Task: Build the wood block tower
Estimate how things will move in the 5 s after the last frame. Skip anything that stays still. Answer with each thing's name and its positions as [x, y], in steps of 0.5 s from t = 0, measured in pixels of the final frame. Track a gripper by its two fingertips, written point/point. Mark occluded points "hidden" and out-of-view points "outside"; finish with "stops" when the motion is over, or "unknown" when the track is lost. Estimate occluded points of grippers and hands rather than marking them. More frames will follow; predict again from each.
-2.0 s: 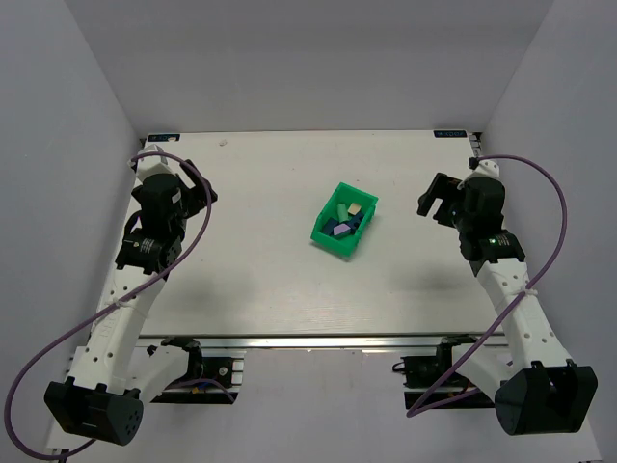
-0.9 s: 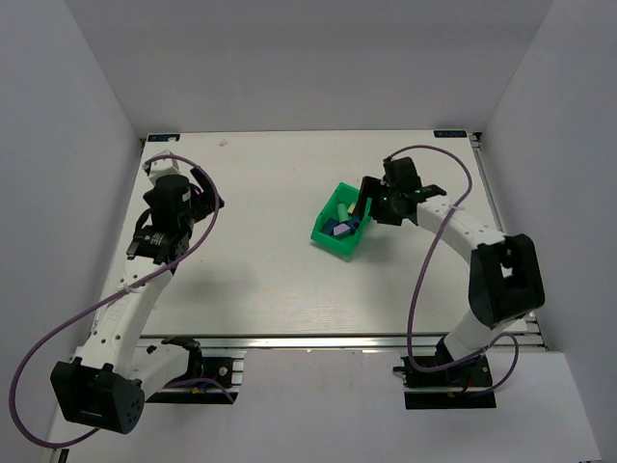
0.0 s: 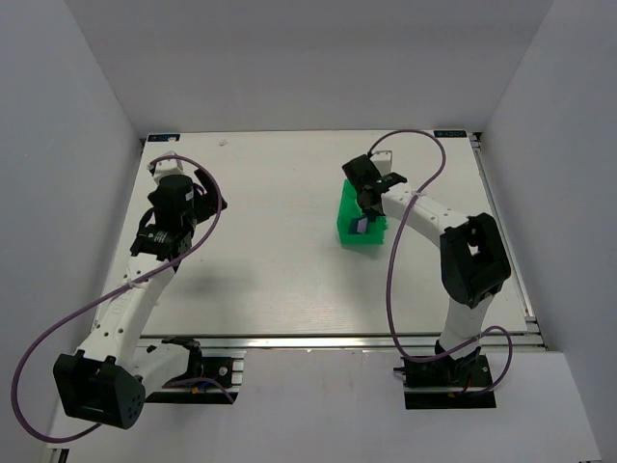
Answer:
green plastic bin: [362, 212] [401, 191] [406, 188] [409, 190] [424, 169] [415, 154] [407, 148] [408, 148] [447, 180] [428, 184] [411, 188]
dark blue rectangular block: [354, 226] hidden hidden hidden [387, 227] stops
robot's left gripper: [187, 207]/[217, 193] [187, 208]/[217, 194] [190, 210]/[220, 196] [195, 211]/[224, 198] [208, 214]/[236, 204] [212, 207]/[240, 197] [220, 200]/[248, 194] [222, 201]/[250, 195] [224, 204]/[252, 198] [228, 206]/[255, 202] [230, 208]/[257, 204]
robot's right gripper: [381, 209]/[384, 209] [409, 187]/[411, 185] [405, 183]/[405, 180] [403, 185]/[403, 182] [424, 161]/[424, 159] [420, 149]/[422, 148] [349, 137]/[351, 135] [439, 156]/[442, 157] [470, 194]/[472, 195] [447, 189]/[473, 198] [373, 195]/[399, 192]

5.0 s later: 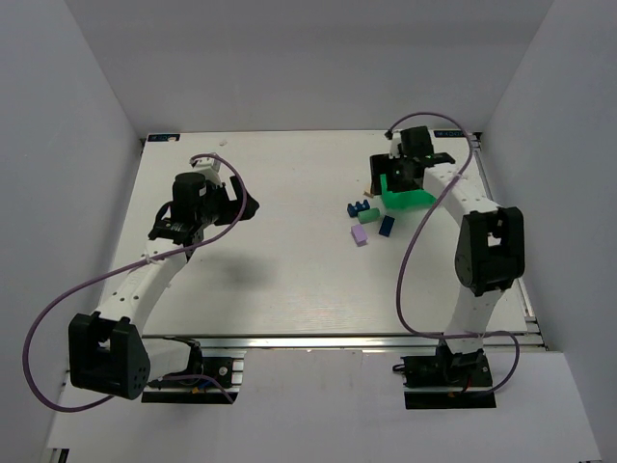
green plastic bin: [411, 188] [414, 192] [460, 200] [451, 199] stops
dark blue notched block: [358, 208] [358, 208] [358, 208] [358, 208] hidden hidden hidden [307, 230] hidden [306, 223] [307, 223]
robot's left gripper: [230, 208]/[257, 204] [230, 209]/[257, 205] [230, 210]/[257, 206] [231, 210]/[257, 206] [231, 210]/[258, 206] [232, 210]/[258, 206] [246, 209]/[270, 207] [286, 224]/[298, 222] [301, 233]/[308, 231] [306, 230]/[310, 230] [312, 231]/[311, 232]
robot's right gripper: [374, 191]/[400, 188] [393, 192]/[421, 193] [448, 190]/[476, 199] [409, 168]/[438, 168] [350, 209]/[375, 202] [351, 212]/[370, 208] [335, 222]/[350, 211] [308, 238]/[313, 218] [298, 238]/[301, 217] [304, 245]/[311, 218] [311, 247]/[323, 228]

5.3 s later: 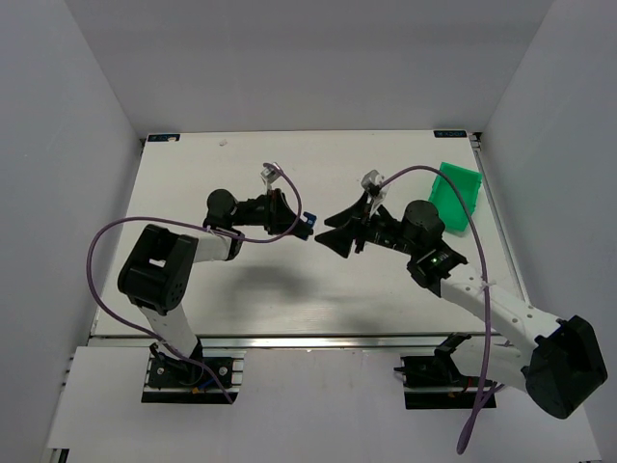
dark blue notched block: [308, 223] [306, 222] [306, 222] [311, 211] hidden hidden [326, 247] [329, 256] [332, 258] stops
robot's left gripper: [313, 232]/[311, 231] [312, 231]/[311, 230] [312, 230]/[310, 230] [310, 236]/[306, 234] [288, 166]/[307, 159] [193, 219]/[222, 203] [185, 235]/[212, 216] [191, 236]/[218, 217] [192, 234]/[219, 216] stops
robot's right gripper: [315, 235]/[324, 221] [310, 217]/[322, 211] [306, 216]/[311, 214] [310, 206]/[315, 202] [341, 182]/[351, 178] [320, 197]/[324, 187] [317, 250]/[315, 241] [321, 258]/[320, 249] [323, 260]/[323, 250] [318, 263]/[318, 235] [327, 261]/[336, 233]

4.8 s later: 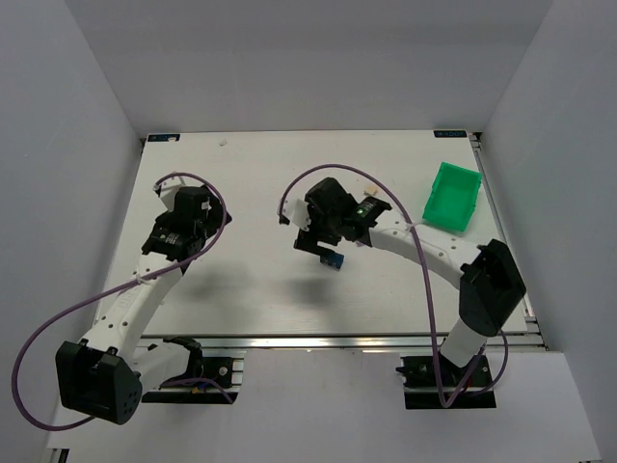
green cylinder block: hidden [372, 222] hidden hidden hidden [371, 222] [366, 216] [359, 205] [352, 195] [347, 187] [343, 182]
robot's left gripper: [193, 232]/[220, 213] [192, 230]/[220, 212] [192, 230]/[220, 212] [192, 231]/[220, 213] [195, 230]/[222, 212] [197, 228]/[225, 211] [198, 230]/[226, 213] [199, 228]/[227, 213] [202, 224]/[231, 210] [210, 221]/[239, 209] [259, 171]/[285, 169]
robot's right gripper: [317, 248]/[323, 218] [333, 268]/[343, 241] [339, 265]/[351, 239] [339, 263]/[351, 237] [357, 235]/[382, 217] [387, 236]/[416, 236] [376, 222]/[403, 226] [371, 226]/[391, 208] [377, 237]/[388, 215] [378, 234]/[390, 214] [380, 232]/[391, 217]

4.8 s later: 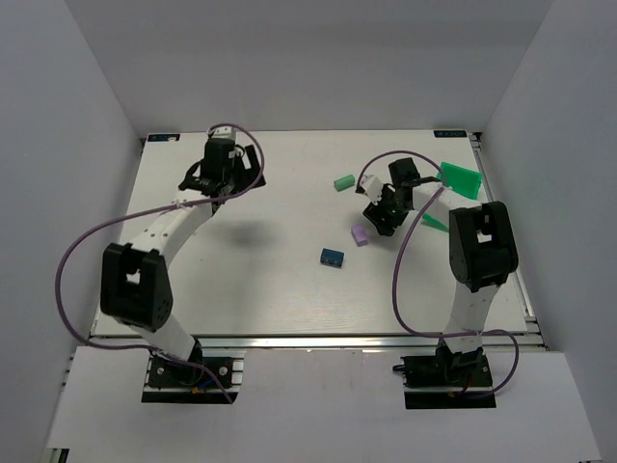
green cylinder block: [344, 183] [341, 179] [339, 176] [340, 176] [342, 179] [345, 182] [349, 186] [352, 190] [355, 193] hidden hidden
robot's left gripper: [234, 185]/[262, 178] [298, 161]/[318, 162] [330, 162]/[348, 166] [327, 162]/[346, 167] [276, 165]/[303, 165] [219, 229]/[248, 217] [207, 234]/[236, 220] [207, 235]/[236, 221] [208, 237]/[237, 223] stops
robot's right gripper: [381, 233]/[391, 218] [383, 222]/[398, 210] [385, 208]/[404, 199] [387, 207]/[406, 199] [367, 216]/[389, 218] [336, 235]/[357, 237] [322, 242]/[344, 244] [324, 248]/[346, 250] stops

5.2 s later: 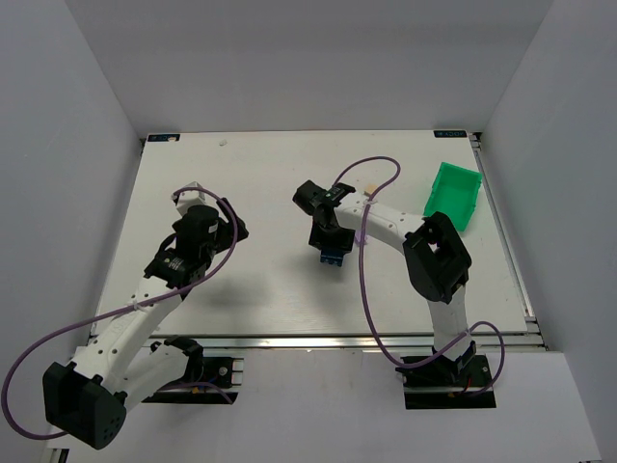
green cylinder block: hidden hidden hidden hidden [382, 242] [384, 246] [388, 250] stops

